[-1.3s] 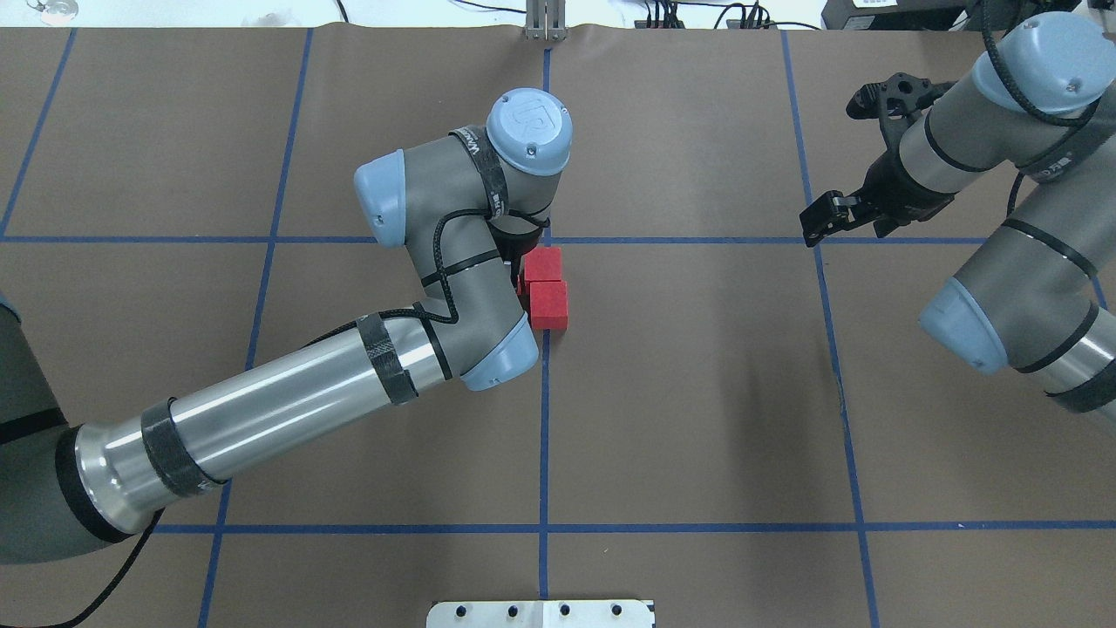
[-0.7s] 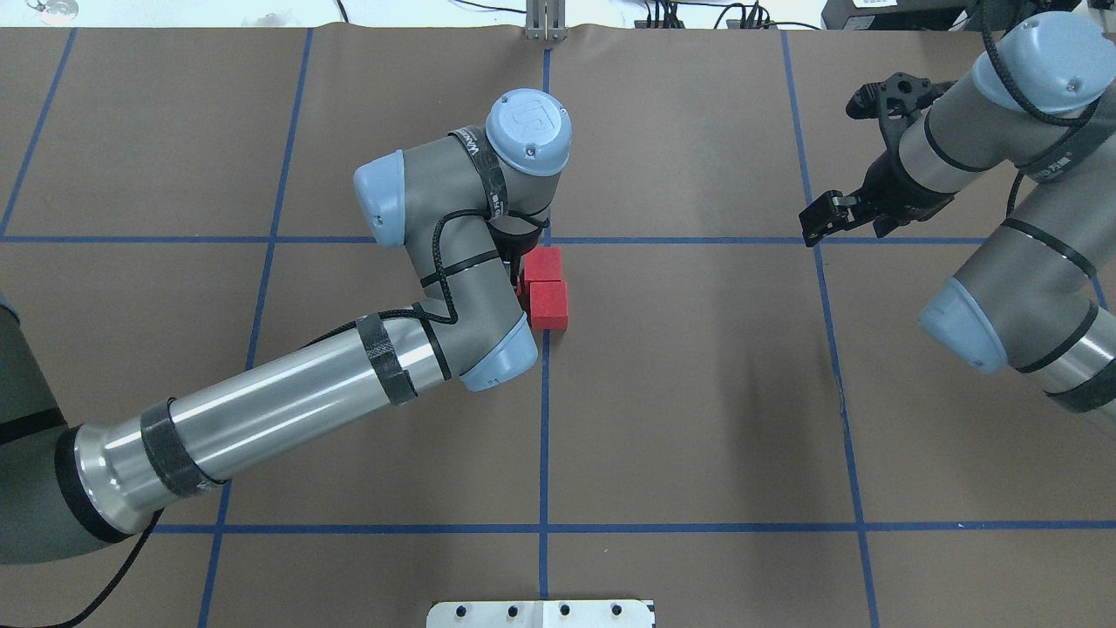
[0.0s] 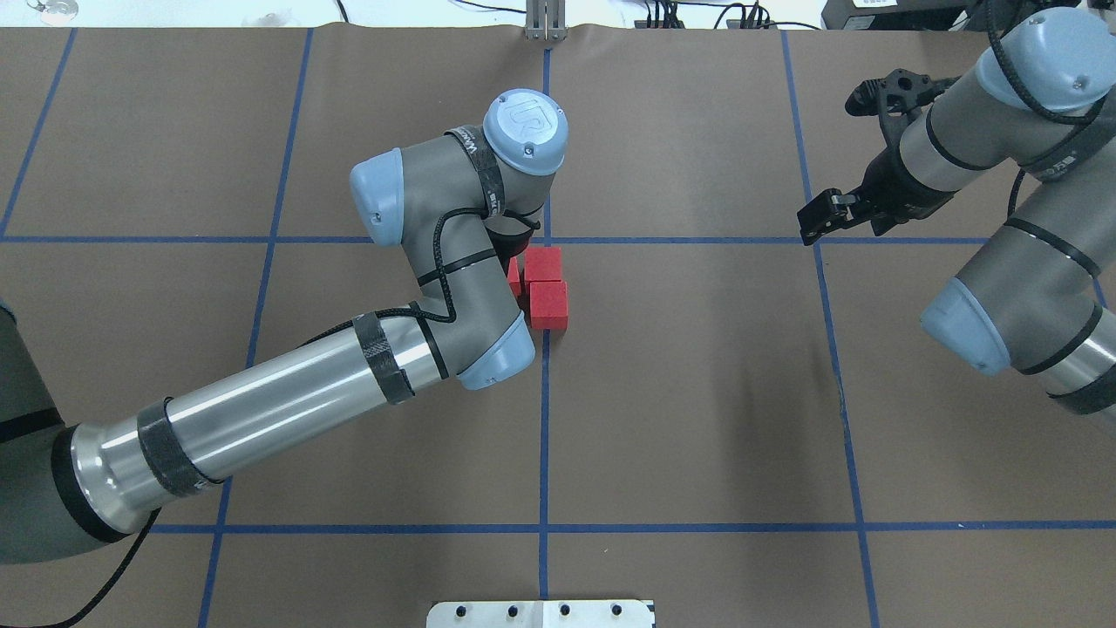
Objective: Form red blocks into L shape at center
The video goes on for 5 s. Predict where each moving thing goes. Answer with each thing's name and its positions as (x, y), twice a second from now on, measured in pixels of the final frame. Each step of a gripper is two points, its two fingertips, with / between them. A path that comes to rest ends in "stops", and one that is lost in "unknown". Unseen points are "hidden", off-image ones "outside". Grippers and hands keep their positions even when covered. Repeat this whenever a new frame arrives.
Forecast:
robot's left gripper: (480, 301)/(487, 245) (462, 293)/(468, 242) (445, 277)/(447, 265) (453, 272)/(453, 272) (461, 269)/(461, 269) (469, 267)/(469, 267) (472, 271)/(472, 271) (477, 272)/(477, 272) (487, 276)/(487, 276) (473, 251)/(473, 251) (428, 195)/(428, 195)

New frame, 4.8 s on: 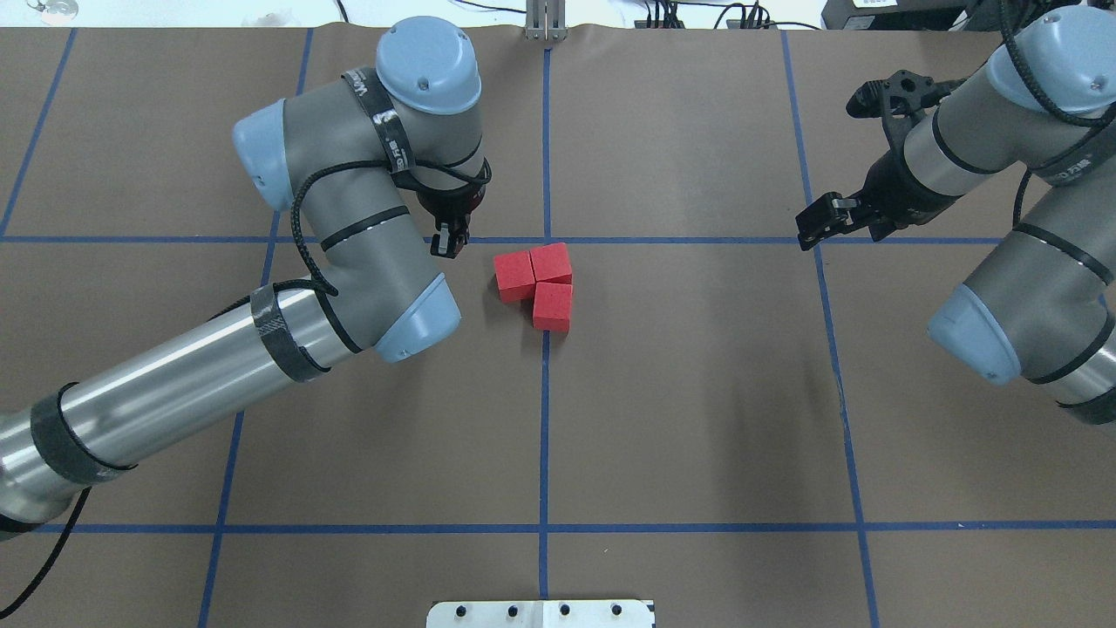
robot's left gripper: (449, 223)/(449, 223) (386, 164)/(387, 163) (221, 151)/(270, 132) outside/(77, 126) outside outside outside outside stops
robot's right gripper: (805, 242)/(870, 232) (841, 219)/(907, 214) (954, 206)/(1021, 203) (1103, 221)/outside outside outside outside outside outside outside outside

